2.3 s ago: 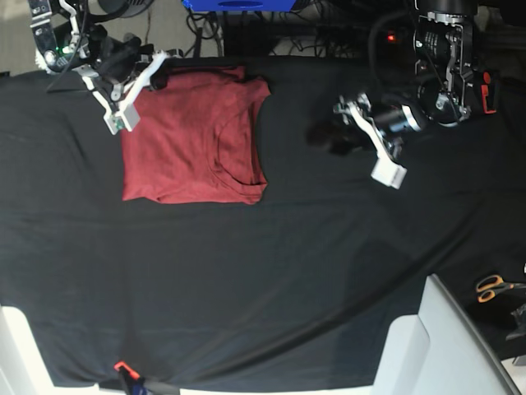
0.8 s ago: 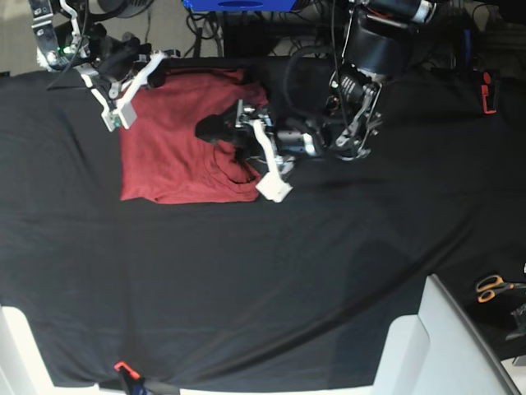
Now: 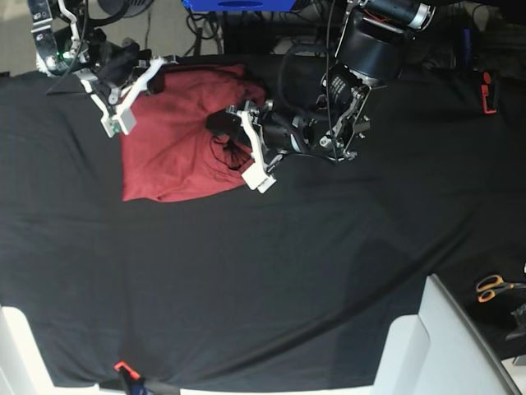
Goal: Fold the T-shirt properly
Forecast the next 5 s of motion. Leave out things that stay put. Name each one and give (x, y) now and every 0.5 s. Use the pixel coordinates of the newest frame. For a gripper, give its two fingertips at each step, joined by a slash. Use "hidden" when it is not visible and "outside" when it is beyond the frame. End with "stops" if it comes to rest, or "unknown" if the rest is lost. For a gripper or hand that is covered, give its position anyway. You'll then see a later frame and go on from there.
red T-shirt: (190, 134) (191, 136) (231, 132) (242, 136) (233, 137) (220, 138) (208, 138) (204, 140) (203, 141) (202, 142) (206, 152)
robot's left gripper: (216, 130)/(211, 127) (217, 142)/(213, 138) (269, 132)/(265, 128) (280, 150)/(279, 143) (266, 178)/(268, 171) (237, 168)/(241, 162) (215, 166)/(220, 161) (197, 158)/(202, 153) (209, 175)/(213, 169) (208, 175)/(213, 169) (202, 211)/(228, 172)
robot's right gripper: (160, 94)/(160, 94) (160, 94)/(160, 94) (160, 93)/(159, 93) (160, 100)/(160, 100) (131, 119)/(130, 119) (126, 124)/(125, 124) (90, 139)/(89, 139) (96, 128)/(95, 128) stops

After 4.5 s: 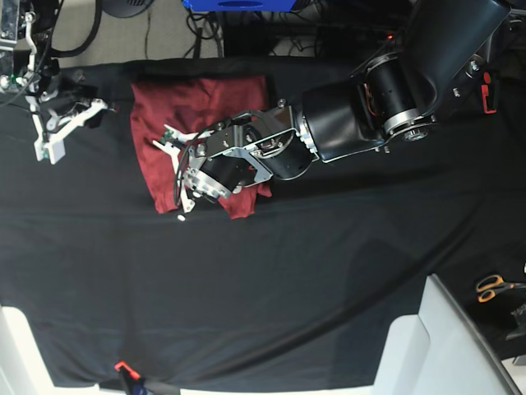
red T-shirt: (202, 142) (206, 152) (208, 158) (207, 152) (209, 150) (210, 148) stops
robot's left gripper: (208, 175)/(213, 169) (202, 211)/(228, 172) (176, 289)/(200, 234) (198, 238)/(223, 185) (200, 167)/(200, 164) (222, 116)/(222, 116) (249, 83)/(249, 83) (255, 101)/(255, 101) (298, 67)/(298, 67) outside outside
robot's right gripper: (95, 128)/(95, 128) (96, 128)/(95, 128) (97, 129)/(96, 129) (97, 135)/(96, 135) (97, 133)/(96, 133) (99, 133)/(98, 133) (99, 133)/(98, 133) (99, 133)/(98, 133) (70, 129)/(69, 129) (70, 26)/(69, 26) outside

